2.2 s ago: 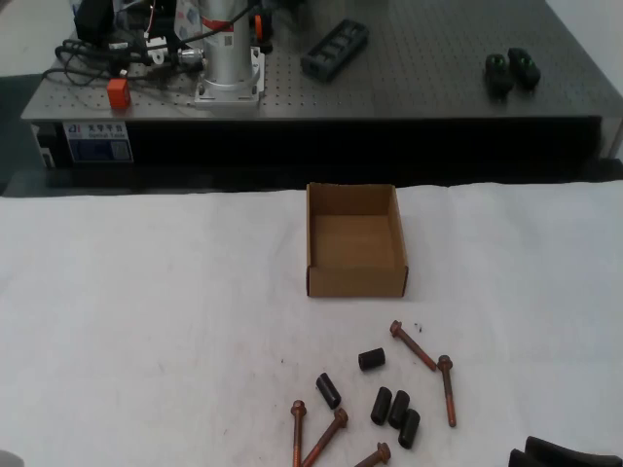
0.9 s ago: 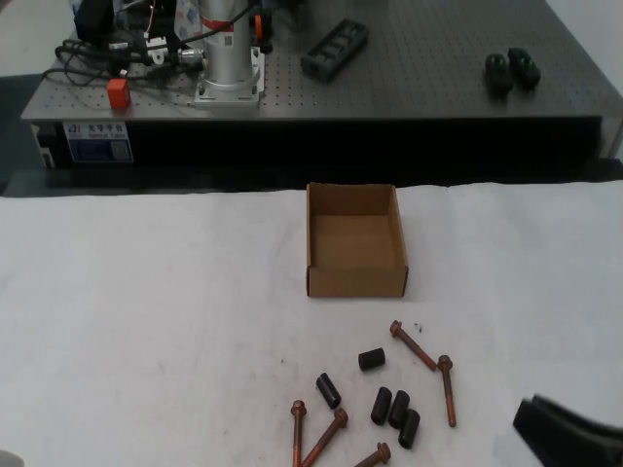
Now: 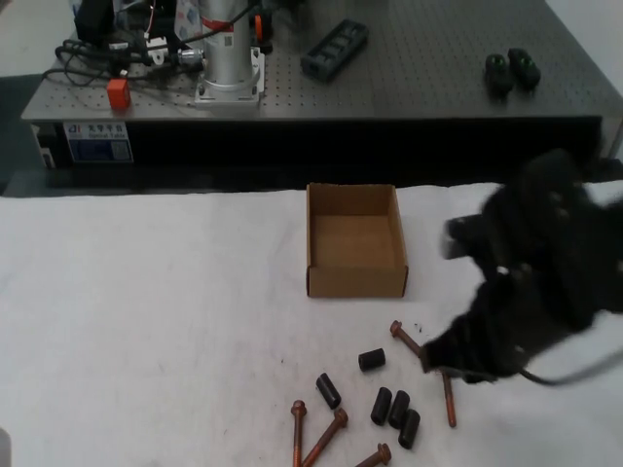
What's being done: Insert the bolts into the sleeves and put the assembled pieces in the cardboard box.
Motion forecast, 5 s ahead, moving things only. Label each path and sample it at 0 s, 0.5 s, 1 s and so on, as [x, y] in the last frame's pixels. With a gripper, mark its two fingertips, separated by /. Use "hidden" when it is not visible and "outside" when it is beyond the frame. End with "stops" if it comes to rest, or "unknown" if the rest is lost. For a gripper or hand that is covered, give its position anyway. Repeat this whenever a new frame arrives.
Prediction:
copper bolt: [448, 389] [448, 389] [449, 390] [453, 385] [496, 340] [579, 307] [602, 294] [615, 281] [562, 252] [451, 120] [442, 138]
black sleeve: [381, 406] [381, 406] [381, 406] [381, 406] [381, 406] [380, 406] [379, 404] [378, 395] [385, 334] [403, 246] [415, 239]
black sleeve: [399, 409] [399, 409] [399, 409] [399, 409] [399, 409] [400, 409] [408, 415] [415, 419] stops
black sleeve: [409, 428] [409, 428] [409, 428] [409, 428] [409, 428] [410, 429] [418, 434] [426, 439] stops
left gripper: outside outside outside outside outside [349, 372]/[373, 379] [355, 386]/[378, 401] [362, 392]/[384, 412] [376, 334]/[391, 348] [403, 245]/[416, 264] [415, 240]/[428, 259]
right gripper: [467, 377]/[490, 374] [445, 390]/[469, 383] [441, 396]/[464, 388] [446, 386]/[459, 381] [488, 339]/[502, 334] [572, 306]/[584, 299] [596, 299]/[604, 289] [610, 289]/[616, 277] [551, 241]/[563, 232] [442, 104]/[454, 97] [432, 122]/[445, 115]

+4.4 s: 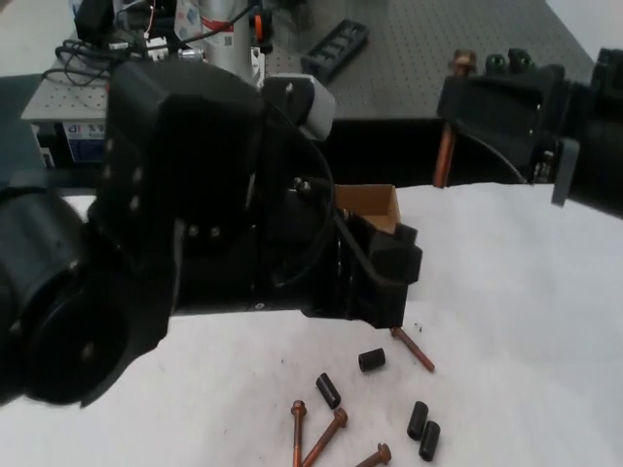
copper bolt: [453, 118] [443, 135] [437, 144] [436, 139] [435, 138] [425, 155] [391, 187] [373, 181] [383, 228] [386, 238] [386, 238]
black sleeve: [401, 247] [413, 240] [421, 234] [424, 231] [421, 221] [414, 197] [397, 175] hidden [385, 233] stops
left gripper: [401, 245]/[415, 265] [413, 240]/[427, 260] [421, 236]/[435, 255] [424, 233]/[437, 252] [421, 223]/[435, 241] [413, 198]/[427, 216] [387, 173]/[402, 186] [364, 173]/[380, 175] [366, 216]/[387, 217] [343, 159]/[368, 158] [304, 145]/[332, 144]
right gripper: [443, 101]/[456, 94] [433, 119]/[446, 113] [427, 128]/[441, 121] [427, 122]/[441, 115] [428, 120]/[441, 114] [428, 134]/[442, 126] [461, 162]/[473, 148] [560, 253]/[568, 237] [560, 268]/[569, 250] [477, 314]/[496, 302] [412, 348]/[433, 340]

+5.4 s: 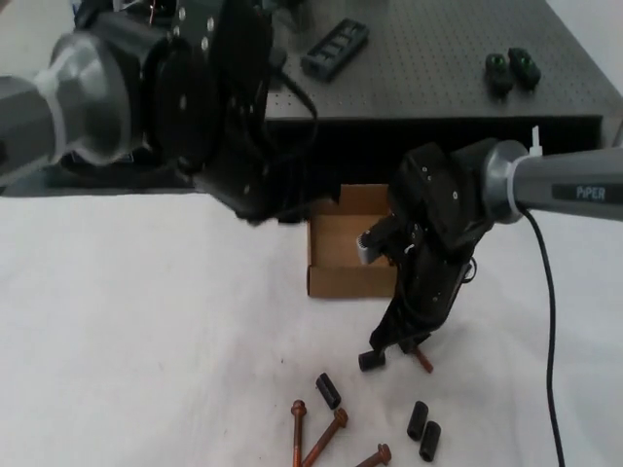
copper bolt: [411, 345] [517, 345] [610, 375] [608, 383] [584, 339] [512, 185] [445, 80] [407, 127] [398, 170] [349, 196] [359, 215]
black sleeve: [418, 420] [418, 420] [418, 420] [416, 419] [413, 416] hidden [397, 219] [393, 219] [387, 214] [349, 182] hidden
left gripper: [261, 216]/[292, 218] [364, 342]/[388, 350] [399, 416]/[422, 433] [402, 418]/[422, 434] [398, 384]/[415, 396] [395, 286]/[411, 297] [393, 211]/[410, 226] [387, 208]/[405, 226] [383, 203]/[400, 221] [344, 179]/[361, 190] [351, 204]/[367, 207]
right gripper: [406, 350]/[419, 341] [510, 344]/[524, 339] [603, 372]/[615, 364] [601, 379]/[613, 372] [576, 334]/[589, 326] [506, 171]/[520, 164] [441, 58]/[457, 52] [401, 111]/[417, 104] [393, 159]/[408, 151] [472, 195]/[484, 177] [513, 394]/[529, 382]

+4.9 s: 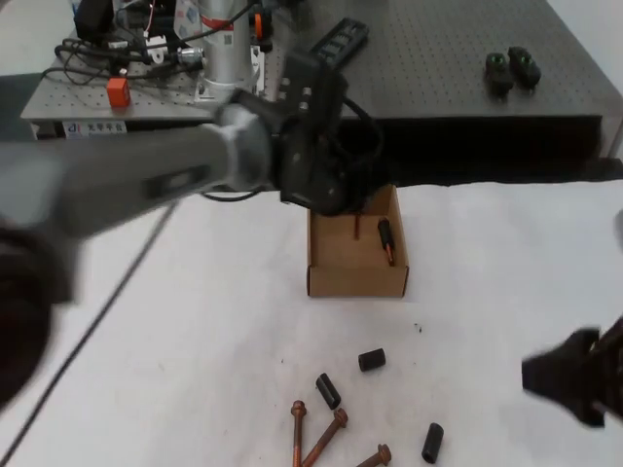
copper bolt: [358, 210] [363, 236] [372, 241] stops
copper bolt: [298, 435] [298, 435] [298, 435] [298, 435] [298, 435] [298, 435] [297, 435] [304, 399] [317, 340] [325, 231] [324, 187]
black sleeve: hidden [364, 228] [372, 234] stops
black sleeve: [433, 443] [433, 443] [432, 442] hidden hidden hidden hidden hidden [431, 379] [348, 360] [335, 296]
left gripper: [350, 197]/[366, 200] [353, 230]/[370, 233] [337, 207]/[359, 207] [319, 252]/[343, 254] [299, 342]/[324, 350] [289, 395]/[314, 405] [284, 421]/[308, 428] [292, 394]/[312, 399] [308, 332]/[325, 337] [321, 209]/[337, 218] [318, 166]/[334, 176]
right gripper: [525, 381]/[537, 367] [465, 443]/[495, 445] [435, 451]/[457, 447] [431, 446]/[450, 439] [444, 433]/[462, 426] [460, 415]/[477, 409] [467, 408]/[483, 402] [453, 402]/[469, 393] [430, 391]/[443, 377] [342, 374]/[355, 356] [327, 310]/[341, 293]

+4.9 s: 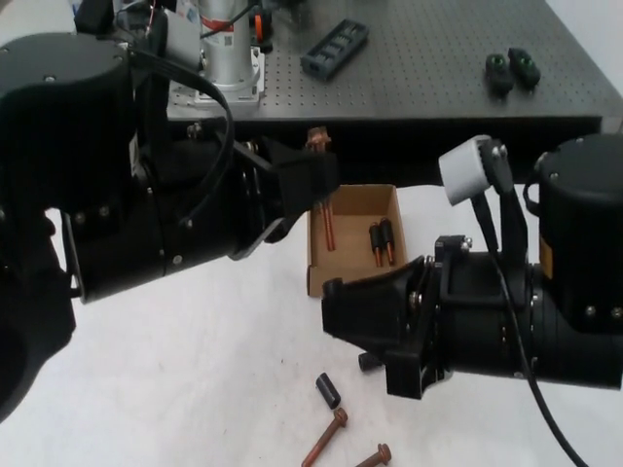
copper bolt: [323, 187] [327, 190] [336, 203] [358, 200] [374, 200] [358, 238] [366, 244] hidden hidden hidden [366, 244]
black sleeve: [334, 302] [339, 274] [341, 234] [358, 187] [374, 189] [357, 233] [365, 242] hidden hidden hidden [365, 242]
left gripper: [317, 165]/[333, 175] [321, 168]/[337, 178] [311, 154]/[349, 170] [294, 134]/[350, 156] [271, 118]/[325, 142] [264, 123]/[315, 145] [261, 130]/[314, 152] [260, 134]/[312, 156] [263, 154]/[311, 175] [265, 228]/[301, 248] [287, 362]/[311, 380]
right gripper: [326, 315]/[340, 299] [330, 288]/[344, 271] [332, 245]/[346, 230] [349, 195]/[363, 183] [367, 195]/[382, 188] [352, 231]/[368, 227] [355, 250]/[377, 245] [346, 367]/[369, 356] [334, 388]/[352, 378] [358, 367]/[374, 359] [453, 340]/[469, 332]

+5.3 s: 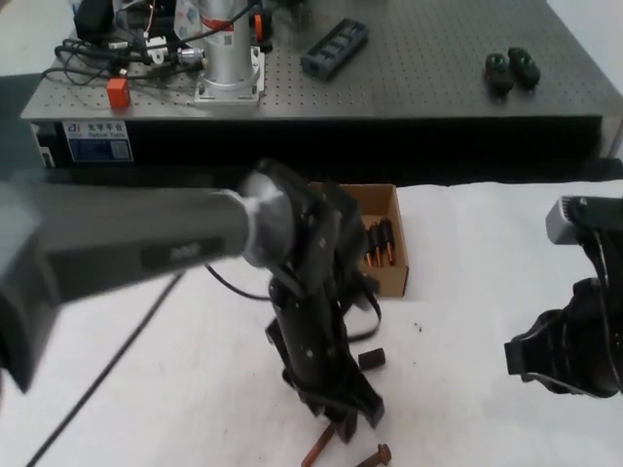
copper bolt: [325, 438] [326, 438] [334, 422] [353, 363] [372, 291] [391, 218] [388, 193] [371, 197] [353, 202] [352, 227] [350, 247]
black sleeve: hidden hidden [517, 341] [493, 326] [453, 301] [413, 275] [387, 248] [371, 220] [354, 193] [352, 222] [350, 246]
left gripper: [319, 420]/[346, 440] [321, 432]/[340, 449] [330, 417]/[341, 429] [347, 353]/[359, 362] [365, 275]/[378, 285] [384, 198]/[397, 208] [376, 179]/[392, 191] [351, 200]/[371, 215] [326, 220]/[350, 239] [307, 266]/[326, 286] [292, 304]/[307, 323]
right gripper: [524, 375]/[537, 364] [525, 377]/[538, 366] [517, 362]/[531, 351] [485, 333]/[498, 321] [444, 308]/[457, 295] [403, 283]/[416, 270] [377, 256]/[391, 244] [361, 227]/[376, 218] [346, 198]/[361, 193] [347, 215]/[366, 209] [349, 229]/[370, 223]

